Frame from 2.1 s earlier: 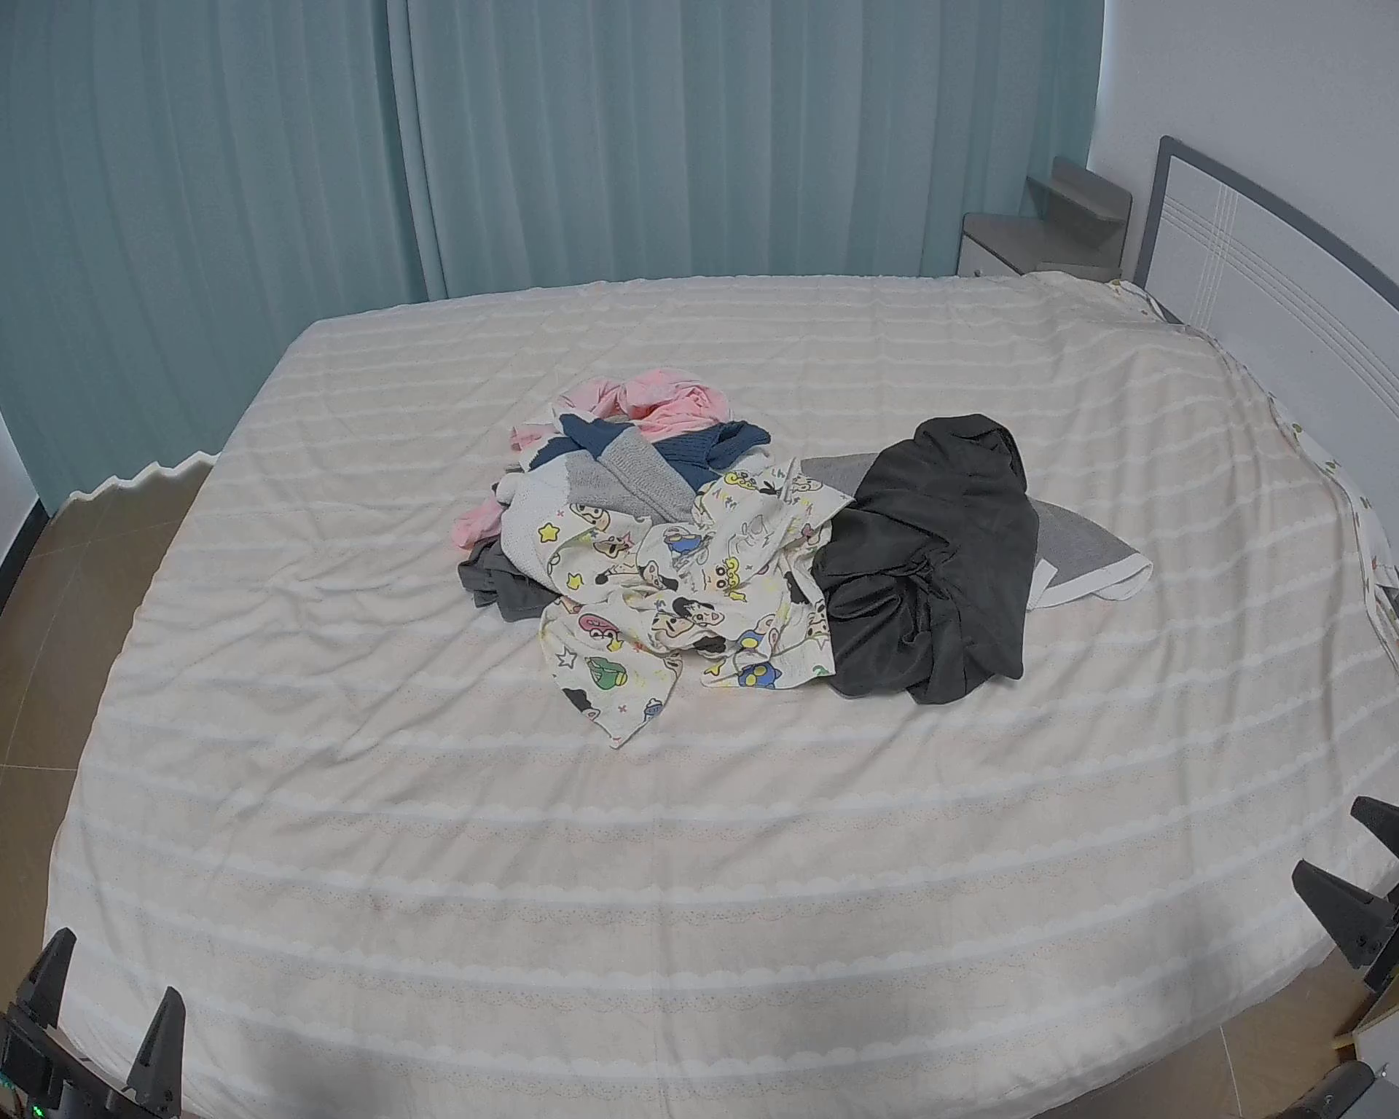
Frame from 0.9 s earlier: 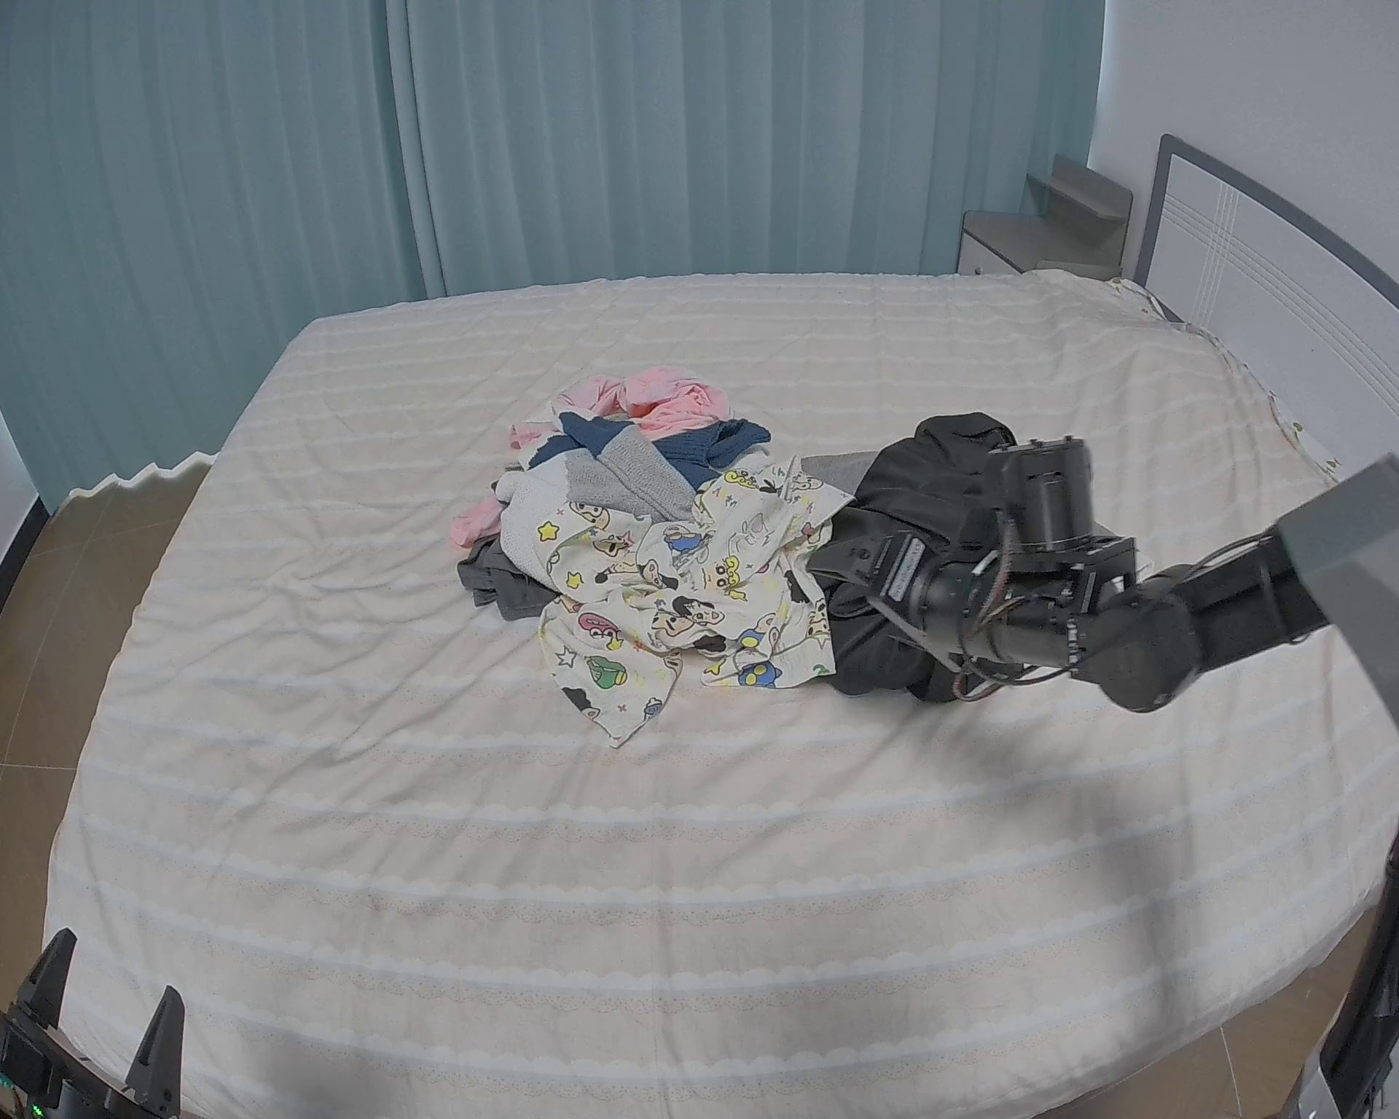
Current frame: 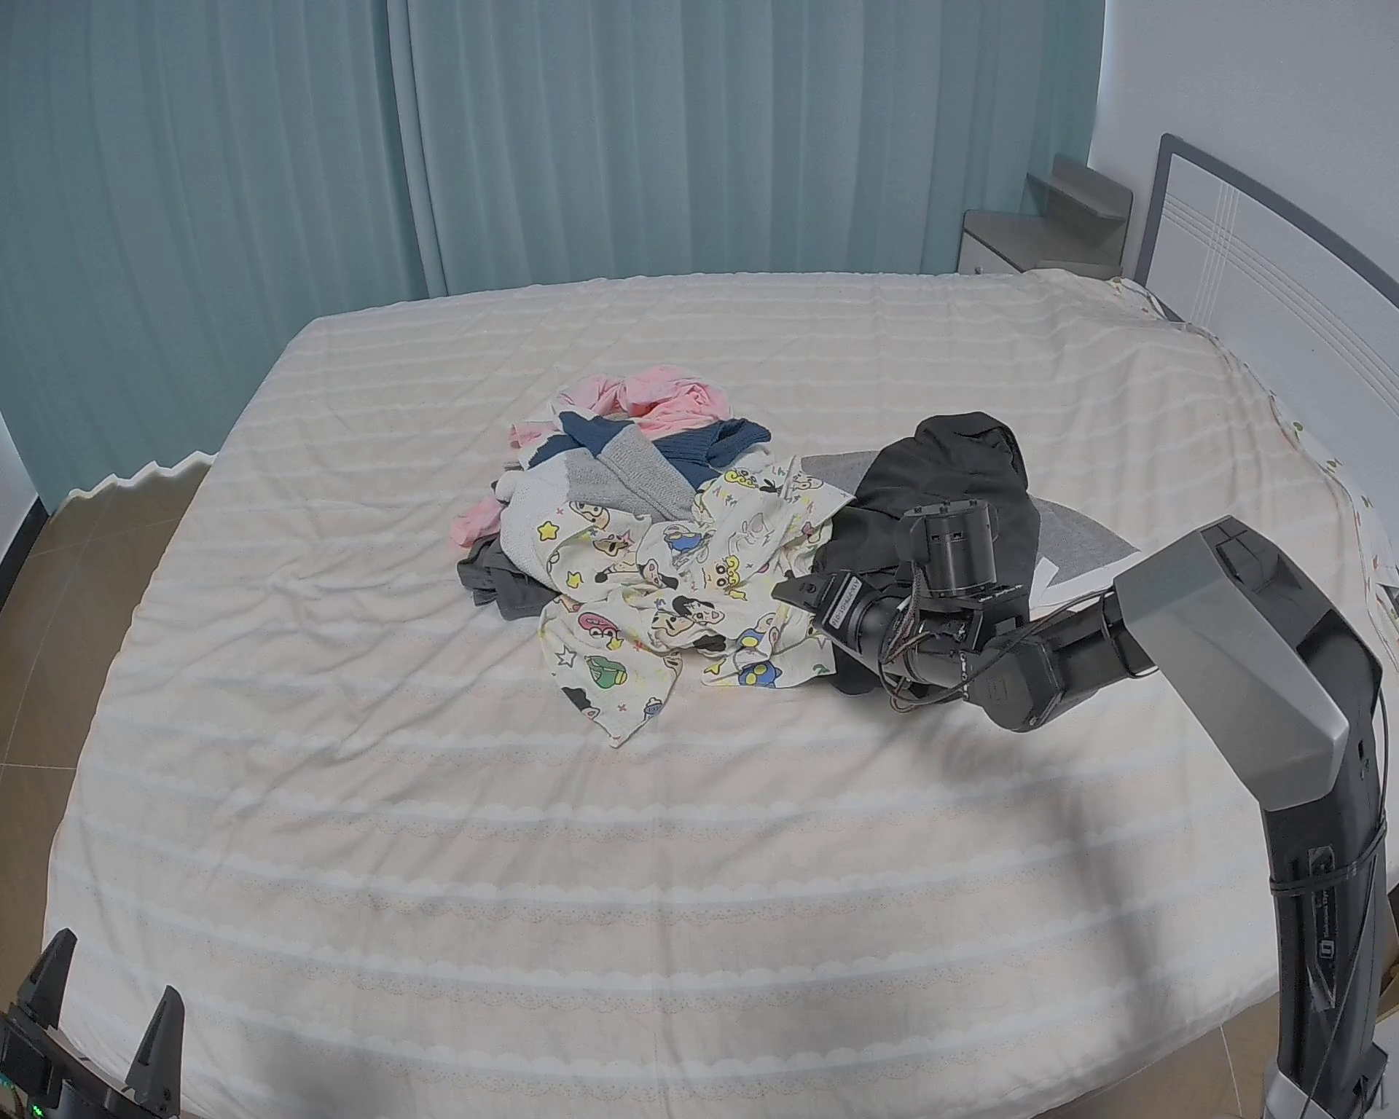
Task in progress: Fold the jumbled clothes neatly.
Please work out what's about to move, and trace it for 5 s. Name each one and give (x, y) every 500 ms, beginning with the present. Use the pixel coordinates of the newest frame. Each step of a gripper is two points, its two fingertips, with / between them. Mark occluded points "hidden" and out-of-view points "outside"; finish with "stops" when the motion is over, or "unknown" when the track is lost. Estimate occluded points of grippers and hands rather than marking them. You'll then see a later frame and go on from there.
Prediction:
cartoon-print pajama shirt: (684, 592) (684, 592) (684, 592) (684, 592) (695, 603) (719, 634) (720, 640) (721, 645) (721, 645) (724, 644) (745, 645)
robot's right gripper: (777, 581)/(848, 634) (767, 569)/(838, 615) (762, 580)/(827, 620) (799, 612)/(803, 614) (840, 689)/(843, 691) (882, 773)/(885, 775) (857, 785)/(919, 812) (831, 728)/(907, 759) (785, 705)/(861, 730) (811, 725)/(814, 726) (852, 687)/(856, 689)

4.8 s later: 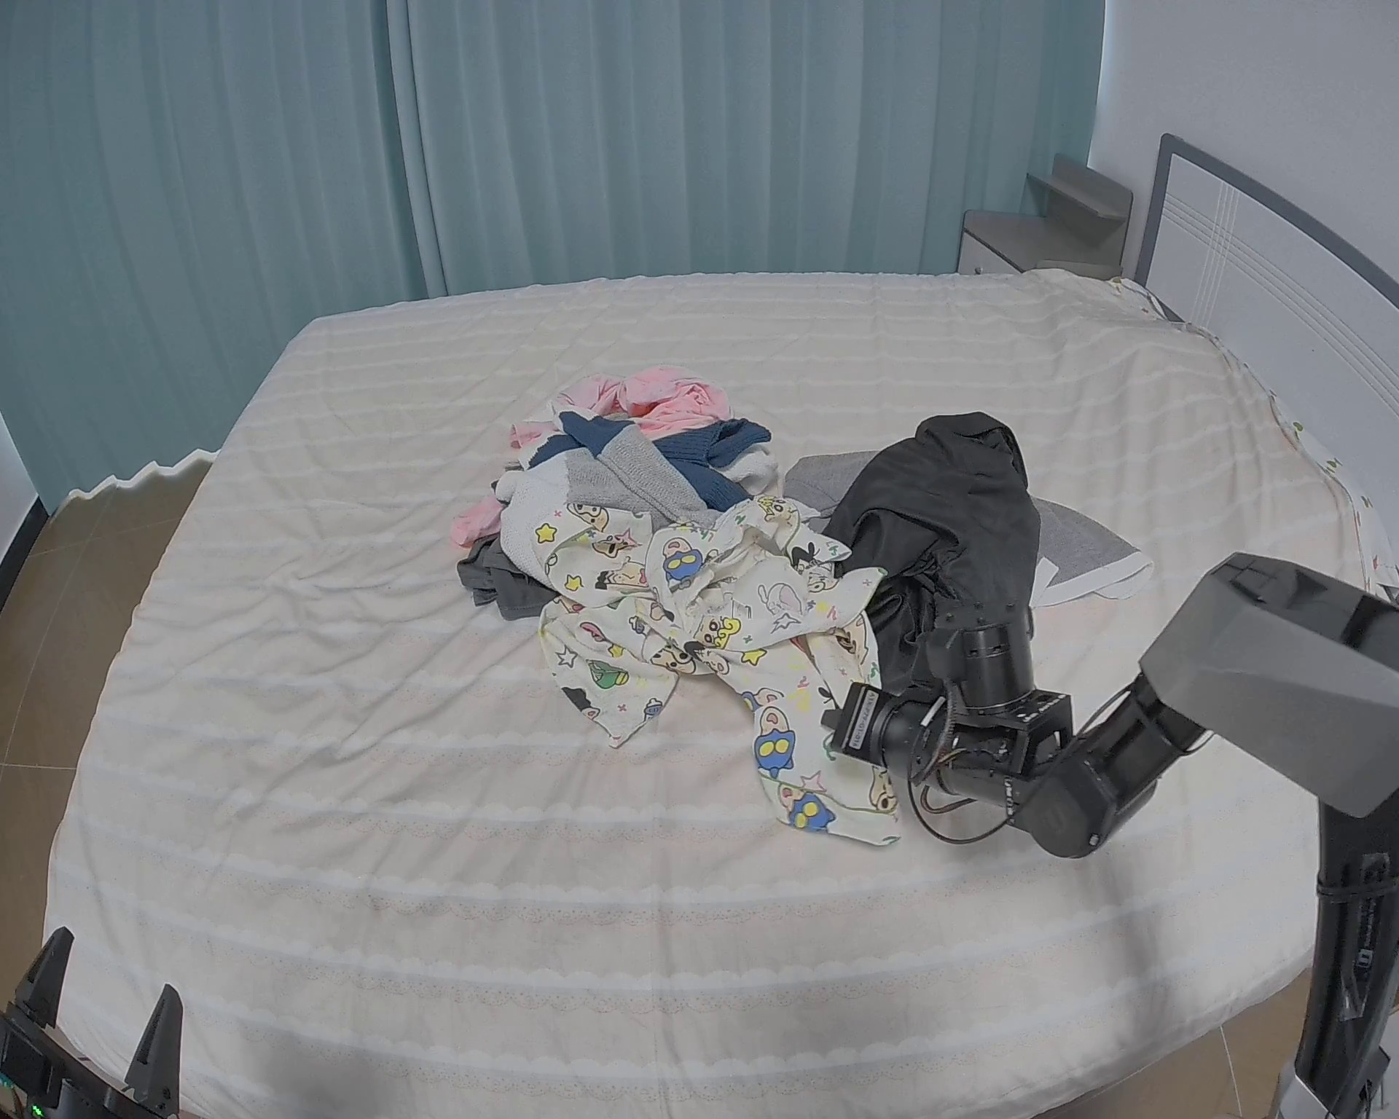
cartoon-print pajama shirt: (728, 643) (771, 649) (814, 634) (861, 563) (805, 531) (773, 521) (776, 508) (783, 493) (792, 499) (800, 511) (809, 522)
robot's left gripper: (67, 939)/(165, 995) (64, 934)/(163, 993) outside/(60, 994) (234, 817)/(310, 982) (477, 819)/(564, 955) (524, 821)/(627, 929) (544, 798)/(649, 900) (555, 766)/(665, 853) (544, 770)/(651, 857) (523, 738)/(635, 817) (587, 751)/(616, 769)
robot's right gripper: (825, 704)/(829, 705) (904, 613)/(907, 615) (918, 448)/(921, 452) (921, 202)/(924, 210) (818, 72)/(821, 81) (746, 65)/(751, 75) outside/(789, 3) outside/(783, 11) (808, 9)/(811, 19) (817, 45)/(820, 55) (818, 61)/(821, 71)

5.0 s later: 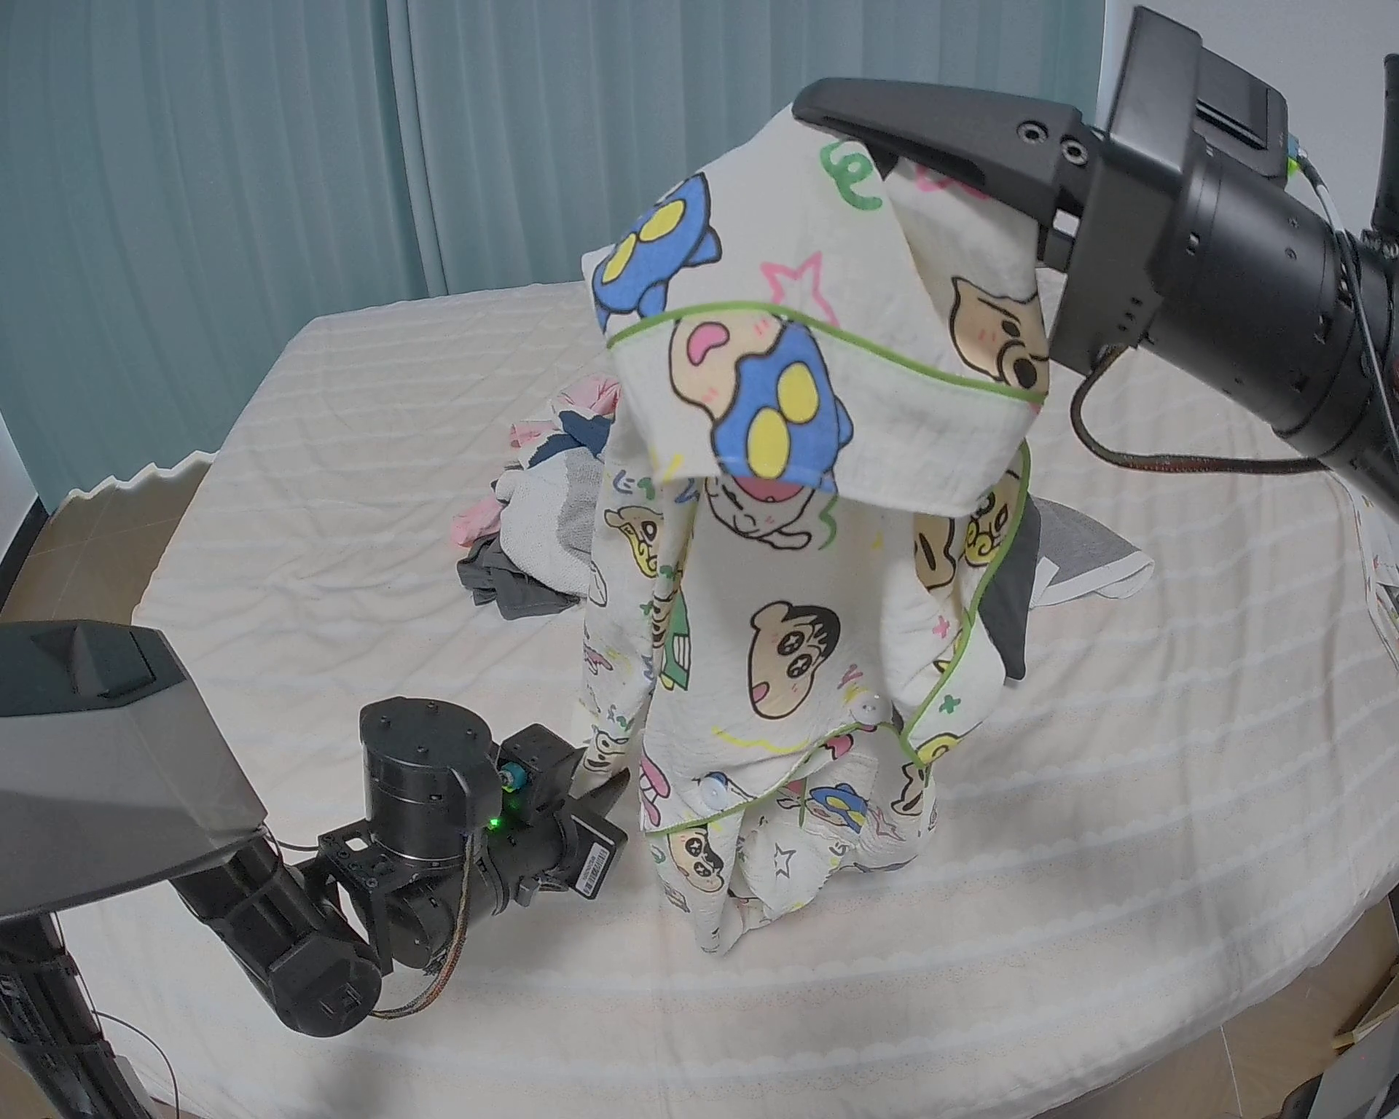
cartoon-print pajama shirt: (809, 522) (776, 513) (743, 503) (710, 494) (662, 542) (662, 542) (648, 555) (645, 543) (643, 585) stops
robot's left gripper: (587, 751)/(616, 769) (564, 728)/(570, 731) (371, 514)/(377, 514) (156, 297)/(161, 295) (43, 348)/(46, 345) (24, 375)/(27, 372) (6, 384)/(9, 382) (6, 384)/(9, 381) (16, 400)/(20, 397) stops
robot's right gripper: (818, 61)/(821, 71) (976, 179)/(978, 186) (1066, 244)/(1068, 250) (1106, 197)/(1108, 202) (1153, 239)/(1153, 244) (1168, 248)/(1168, 253) (1165, 262)/(1165, 267) (1156, 266)/(1156, 271) (1140, 279)/(1140, 284) (1130, 284)/(1130, 289) (1127, 286)/(1127, 291)

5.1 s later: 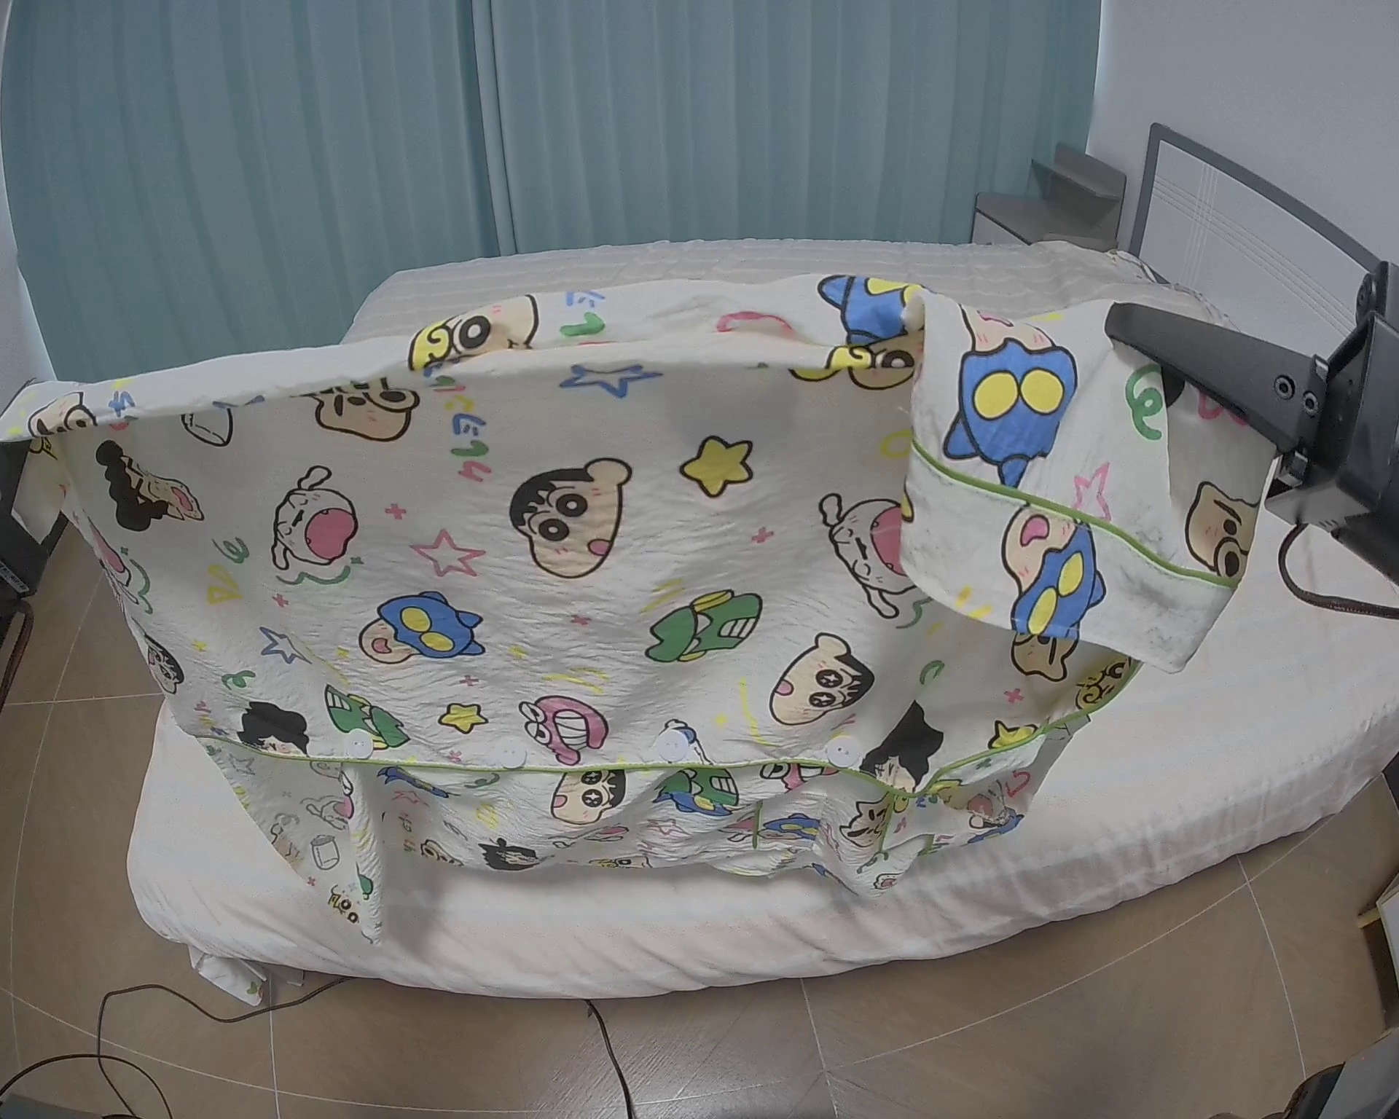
cartoon-print pajama shirt: (632, 581) (636, 599) (636, 584) (647, 601) (651, 594) (657, 617) (664, 669) (661, 722) (657, 776) (649, 793) (652, 796)
robot's left gripper: (16, 398)/(20, 395) (21, 394)/(24, 391) (24, 400)/(28, 397) (32, 411)/(35, 409) (37, 426)/(40, 424) outside outside outside (69, 602)/(73, 602) (167, 523)/(172, 522) (254, 496)/(259, 496)
robot's right gripper: (1127, 286)/(1127, 291) (1126, 287)/(1127, 292) (1126, 287)/(1126, 292) (1126, 290)/(1126, 295) (1135, 289)/(1135, 294) (1231, 265)/(1228, 270) (1290, 317)/(1284, 322) (1261, 461)/(1255, 463) (1098, 517)/(1098, 519) (984, 444)/(987, 446) (917, 434)/(920, 436)

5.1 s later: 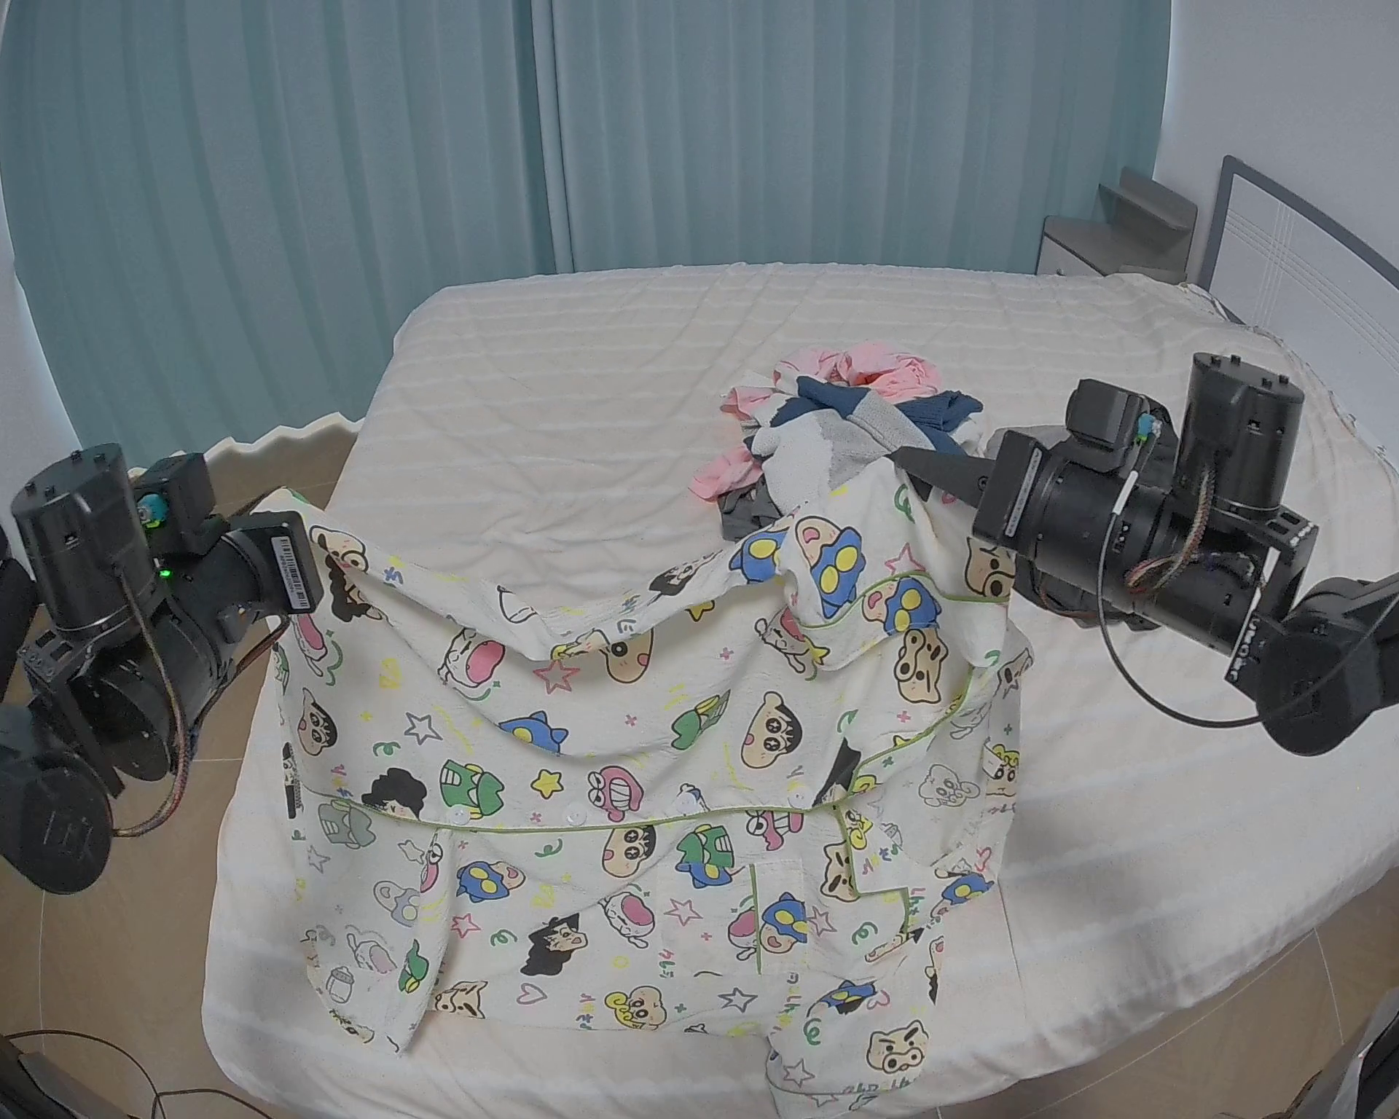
cartoon-print pajama shirt: (654, 798) (649, 809) (647, 820) (643, 829) stops
robot's left gripper: (270, 498)/(275, 497) (324, 523)/(330, 523) (353, 565)/(358, 564) (313, 579)/(399, 536) (284, 575)/(363, 528) (255, 604)/(331, 558) (278, 728)/(356, 685) (330, 817)/(395, 756) (369, 803)/(422, 732) (378, 806)/(429, 732) (378, 793)/(423, 728)
robot's right gripper: (903, 442)/(907, 444) (861, 493)/(865, 494) (839, 509)/(851, 512) (825, 501)/(895, 534) (879, 475)/(911, 564) (864, 520)/(910, 606) (896, 637)/(961, 699) (917, 645)/(976, 700) (935, 643)/(982, 695) (930, 672)/(979, 720) (924, 676)/(974, 724)

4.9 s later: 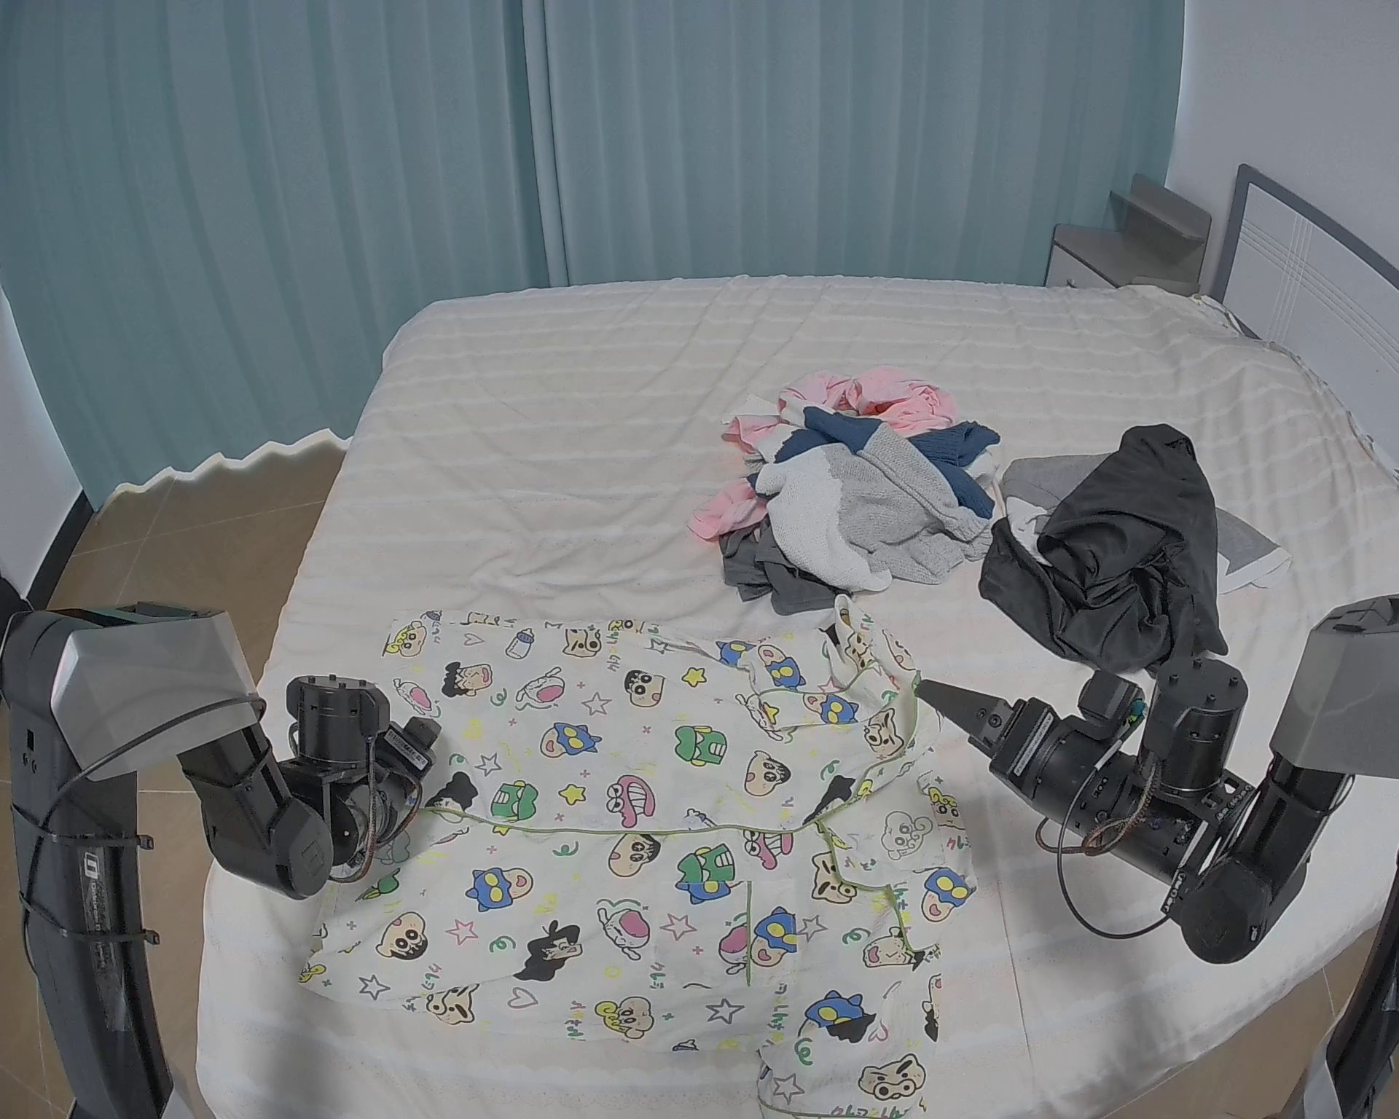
robot's left gripper: (379, 797)/(428, 725) (379, 738)/(381, 734) (338, 700)/(340, 696) (320, 738)/(357, 678) (303, 804)/(368, 747) (332, 868)/(401, 819) (362, 846)/(366, 843) (345, 807)/(348, 804) (309, 771)/(313, 769) (356, 780)/(358, 777) (348, 775)/(350, 772)
robot's right gripper: (924, 676)/(974, 724) (924, 676)/(974, 724) (921, 676)/(972, 724) (920, 678)/(971, 726) (921, 677)/(971, 725) (921, 678)/(972, 725) (921, 677)/(972, 725) (921, 677)/(972, 725) (922, 676)/(973, 724) (922, 645)/(974, 694) (863, 579)/(940, 618)

